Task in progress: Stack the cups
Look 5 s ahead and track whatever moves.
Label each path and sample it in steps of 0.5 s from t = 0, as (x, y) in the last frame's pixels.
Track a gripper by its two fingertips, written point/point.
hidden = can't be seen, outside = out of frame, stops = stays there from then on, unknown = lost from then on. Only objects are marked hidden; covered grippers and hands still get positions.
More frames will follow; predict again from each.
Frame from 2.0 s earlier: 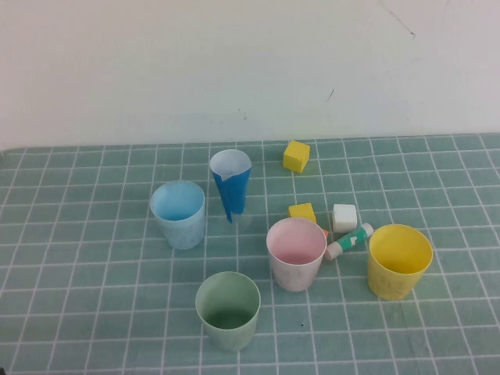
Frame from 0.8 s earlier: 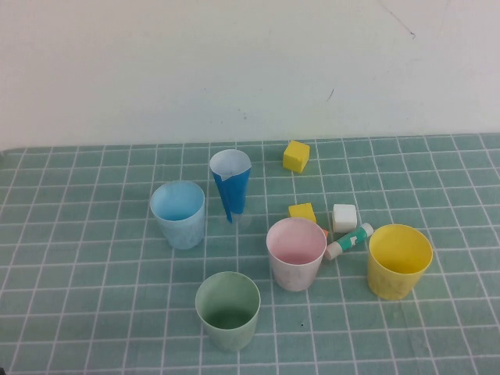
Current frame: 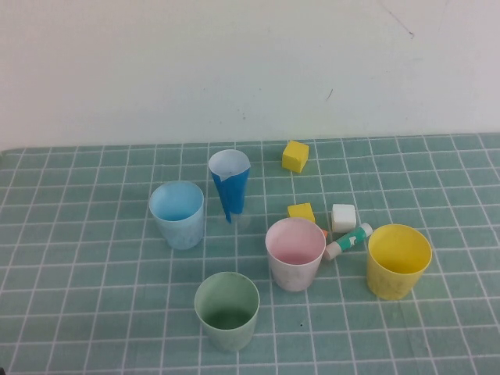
robot's left gripper: outside outside outside outside outside outside outside outside (106, 235)/(107, 235) (134, 166)/(165, 171) (155, 198)/(172, 201)

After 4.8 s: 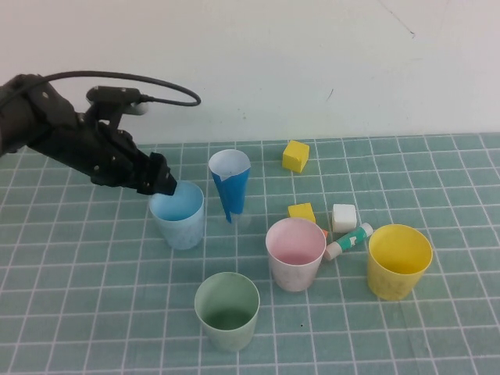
light blue cup: (179, 214) (175, 208) (176, 205) (204, 242) (221, 278) (220, 293) (227, 301) stops
yellow cup: (398, 261) (398, 261) (398, 261) (398, 261) (398, 261) (398, 261) (398, 261) (398, 261) (398, 261) (389, 236) (365, 216)
robot's left gripper: (147, 182)/(176, 188) (165, 212)/(166, 212) (151, 174)/(152, 174) (189, 246)/(190, 247) (212, 257)/(213, 258) (201, 266)/(210, 273) (163, 192)/(165, 194) (93, 193)/(93, 194) (81, 253)/(82, 253) (81, 244)/(81, 244) (83, 242)/(83, 243)
robot's right gripper: outside outside outside outside outside outside outside (476, 247)/(476, 247) (412, 221)/(416, 211) (396, 262)/(404, 244) (362, 183)/(363, 181)

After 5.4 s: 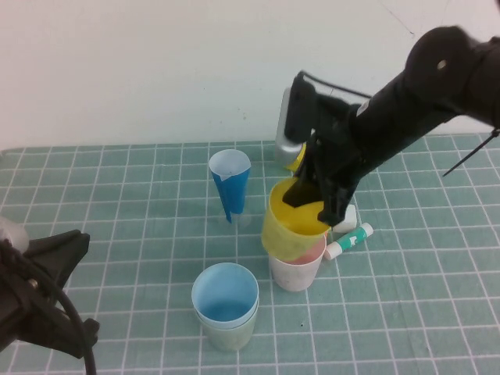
yellow cup: (295, 220) (293, 245) (297, 241) (237, 242) (231, 280) (223, 290) stops
pink cup: (296, 254) (294, 255) (295, 252) (235, 257) (230, 292) (224, 299) stops
robot's left gripper: (84, 241)/(84, 241) (84, 241)/(84, 241) (84, 243)/(84, 243) (84, 243)/(84, 243) (82, 254)/(83, 254) (79, 243)/(80, 244) (22, 278)/(22, 279) (4, 309)/(4, 309) (8, 317)/(8, 317) (10, 332)/(11, 332) (11, 342)/(11, 342)
robot's right gripper: (290, 199)/(291, 196) (297, 233)/(302, 213) (293, 226)/(294, 223) (231, 217)/(231, 213) (224, 262)/(225, 258) (213, 227)/(214, 218) (351, 7)/(351, 5) outside outside outside outside

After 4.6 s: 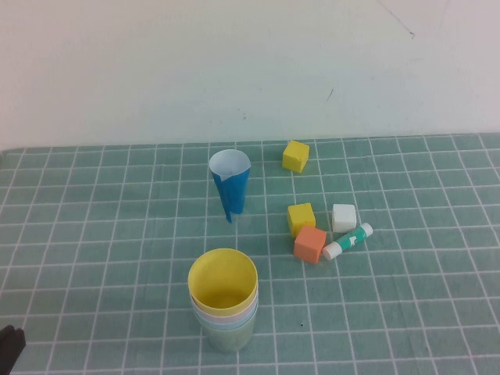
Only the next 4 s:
robot's left gripper: (11, 336)/(11, 336) (12, 344)/(12, 344) outside outside stops

